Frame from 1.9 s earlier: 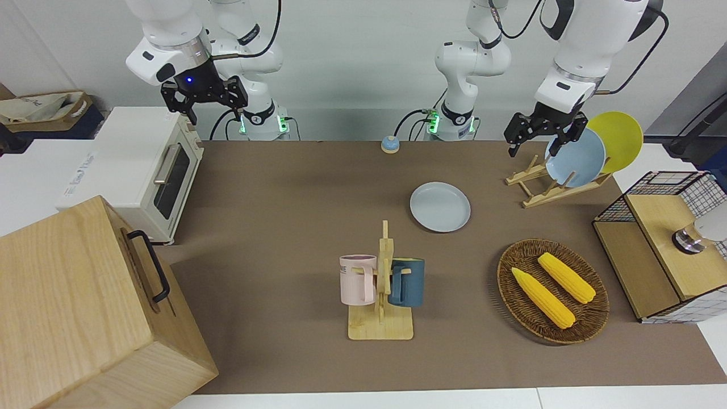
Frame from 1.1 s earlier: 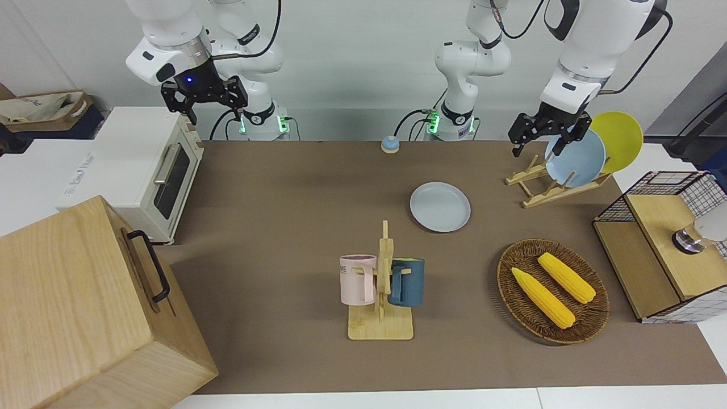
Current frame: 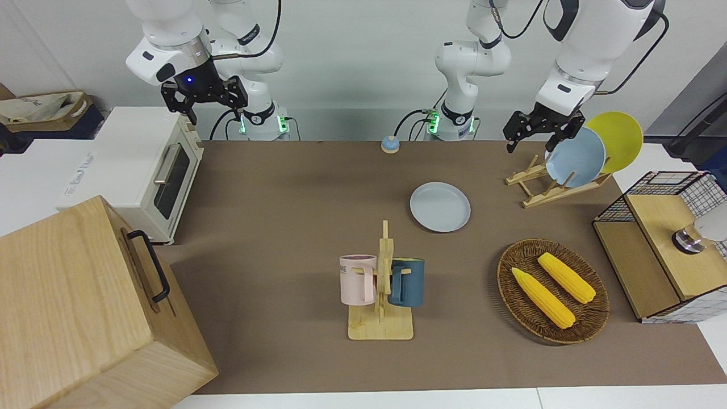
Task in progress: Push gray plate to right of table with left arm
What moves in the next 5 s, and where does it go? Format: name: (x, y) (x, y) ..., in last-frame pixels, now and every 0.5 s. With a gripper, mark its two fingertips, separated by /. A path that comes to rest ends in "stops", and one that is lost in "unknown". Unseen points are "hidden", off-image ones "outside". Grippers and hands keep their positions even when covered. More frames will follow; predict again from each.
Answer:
gray plate: (440, 207) (440, 207) (440, 207) (440, 207) (440, 207) (438, 206) (437, 206) (426, 206) (405, 207) (378, 207) (368, 207)
right gripper: (510, 152)/(549, 151) (484, 172)/(518, 171) (460, 189)/(490, 188) (456, 195)/(481, 194) (453, 202)/(473, 201) (457, 203)/(466, 203) (460, 204)/(463, 204) (450, 204)/(453, 204) (428, 204)/(432, 204) (402, 204)/(405, 204) (392, 204)/(395, 204)

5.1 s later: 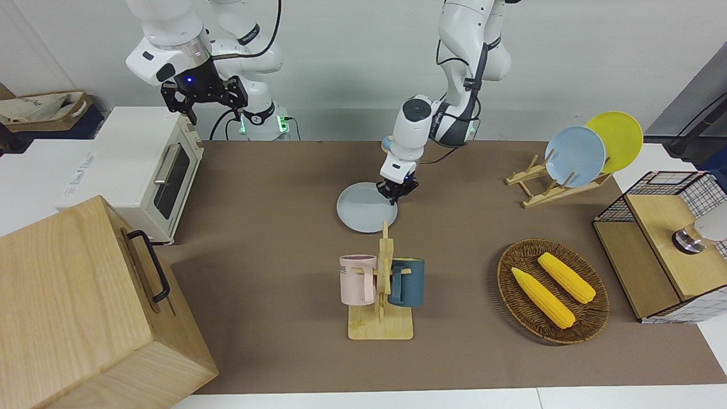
gray plate: (367, 207) (340, 206) (304, 199) (293, 194) stops
right gripper: (391, 204)/(394, 204) (363, 202)/(367, 202) (329, 194)/(333, 194) (318, 191)/(321, 191) (313, 190)/(323, 190) (308, 187)/(336, 185) (322, 182)/(353, 180) (339, 177)/(372, 175) (372, 170)/(405, 168) (436, 158)/(471, 157) (491, 148)/(529, 148)

